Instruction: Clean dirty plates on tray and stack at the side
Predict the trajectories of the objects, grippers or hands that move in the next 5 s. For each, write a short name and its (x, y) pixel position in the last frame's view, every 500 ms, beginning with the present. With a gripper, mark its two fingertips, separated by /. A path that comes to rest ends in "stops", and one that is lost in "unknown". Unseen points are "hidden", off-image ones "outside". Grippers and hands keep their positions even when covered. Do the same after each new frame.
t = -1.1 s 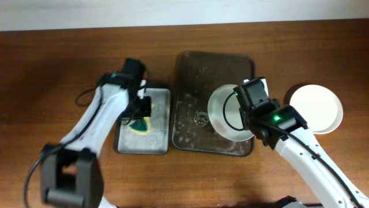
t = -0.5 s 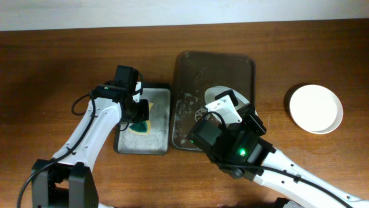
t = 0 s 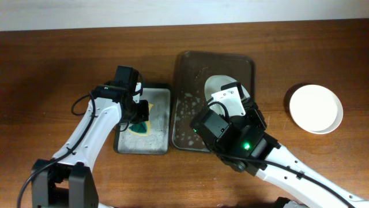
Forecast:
white plate: (228, 98) (318, 91) (317, 104) (317, 109) stops
large dark brown tray: (214, 103) (214, 103) (214, 103) (216, 102) (222, 99) stops
robot's left gripper: (140, 117)/(140, 117) (140, 117)/(140, 117) (140, 117)/(140, 117) (140, 118)/(140, 118) (140, 118)/(140, 118) (136, 111)/(145, 110) (107, 107)/(140, 110) (105, 115)/(139, 118) (105, 115)/(140, 118) (105, 115)/(140, 118) (87, 107)/(126, 110)
robot's right gripper: (251, 100)/(252, 100) (334, 107)/(334, 107) (307, 86)/(318, 97) (248, 135)/(255, 136) (262, 128)/(262, 128) (266, 108)/(283, 108) (248, 119)/(276, 113) (249, 126)/(277, 118) (242, 144)/(269, 131) (239, 136)/(267, 123) (240, 136)/(267, 123)

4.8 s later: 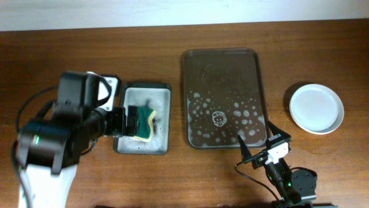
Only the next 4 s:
robot's left gripper: (104, 114)/(139, 117) (88, 125)/(124, 126) (100, 130)/(131, 131) stops

